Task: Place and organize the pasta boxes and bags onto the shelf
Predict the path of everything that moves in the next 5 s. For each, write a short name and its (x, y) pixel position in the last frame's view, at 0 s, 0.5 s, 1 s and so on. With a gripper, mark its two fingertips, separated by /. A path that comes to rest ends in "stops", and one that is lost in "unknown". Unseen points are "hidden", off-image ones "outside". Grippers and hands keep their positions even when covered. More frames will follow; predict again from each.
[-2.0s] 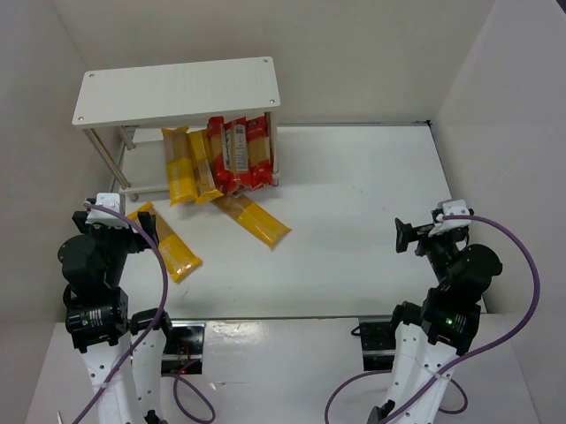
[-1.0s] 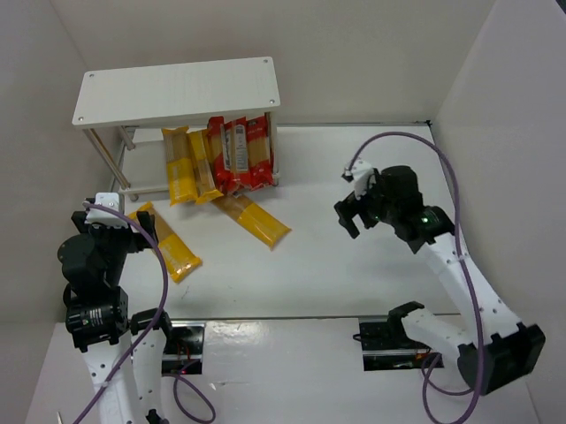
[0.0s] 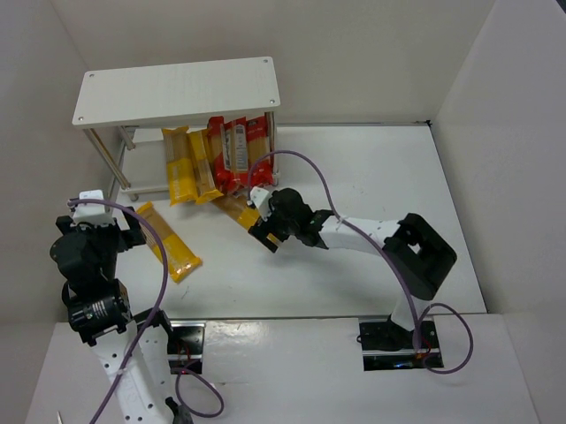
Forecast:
yellow spaghetti bag: (250, 217) (250, 217) (250, 217) (250, 217) (249, 216) (248, 214) (262, 250) (273, 254) (274, 247) (274, 243) (272, 241)
robot's left gripper: (95, 219)/(135, 214) (94, 220)/(133, 214) (93, 220)/(133, 214) (94, 220)/(133, 214) (94, 220)/(133, 214) (94, 221)/(133, 214) (99, 219)/(138, 215) (133, 211)/(166, 218) (137, 208)/(171, 219) stops
robot's right gripper: (262, 240)/(277, 215) (244, 227)/(261, 204) (246, 226)/(261, 203) (248, 234)/(262, 211) (248, 233)/(263, 211) (251, 223)/(254, 218) (272, 262)/(273, 251) (283, 259)/(284, 248) (285, 252)/(286, 241) (285, 254)/(288, 229) (285, 246)/(285, 240)

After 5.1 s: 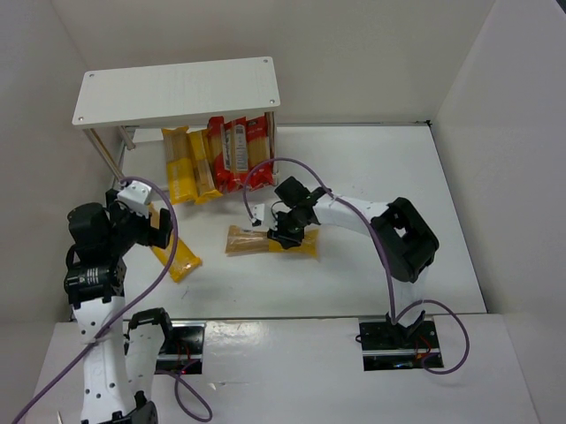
yellow spaghetti bag: (272, 241) (269, 255) (264, 246) (260, 239) (266, 244) (272, 254) (275, 257) (275, 257) (275, 257) (276, 256) (273, 249)
robot's left gripper: (143, 208)/(175, 220) (180, 212)/(201, 235) (208, 221)/(218, 250) (217, 224)/(221, 255) (219, 231)/(222, 261) (230, 236)/(232, 266) (254, 248)/(255, 276) (260, 241)/(264, 268) (256, 247)/(261, 273) (264, 247)/(268, 272) (261, 247)/(263, 257)
robot's right gripper: (285, 248)/(285, 240) (282, 260)/(281, 250) (271, 243)/(271, 233) (267, 239)/(267, 229) (264, 235)/(264, 226) (266, 233)/(270, 214) (330, 192)/(348, 176) (345, 194)/(365, 177) (345, 197)/(365, 181) stops

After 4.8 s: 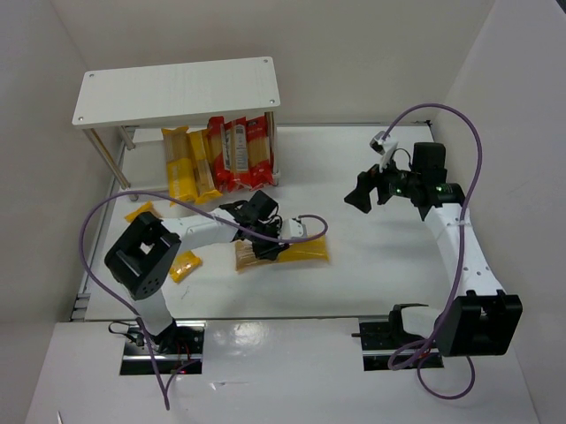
yellow spaghetti bag: (281, 252) (257, 243) (230, 221) (171, 211) (160, 201) (155, 190) (157, 170) (157, 165) stops
robot's left gripper: (272, 250)/(273, 258) (248, 242)/(252, 251) (218, 219)/(226, 228) (166, 209)/(178, 211) (153, 193)/(165, 193) (145, 196)/(156, 195) (145, 173)/(156, 173) (146, 168)/(156, 168) (146, 164)/(156, 163) (138, 159)/(165, 157) (134, 178)/(165, 176)

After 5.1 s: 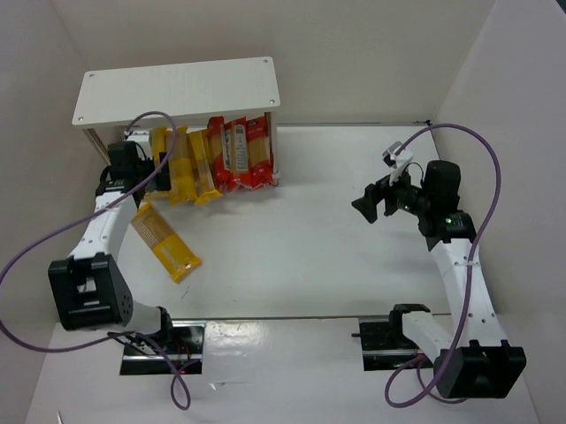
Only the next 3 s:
robot's left gripper: (135, 180)/(165, 179) (134, 194)/(168, 196) (119, 207)/(156, 208) (108, 214)/(147, 213) stops
robot's right gripper: (353, 202)/(376, 183) (375, 202)/(407, 188) (399, 203)/(434, 201) (411, 204)/(449, 205) stops

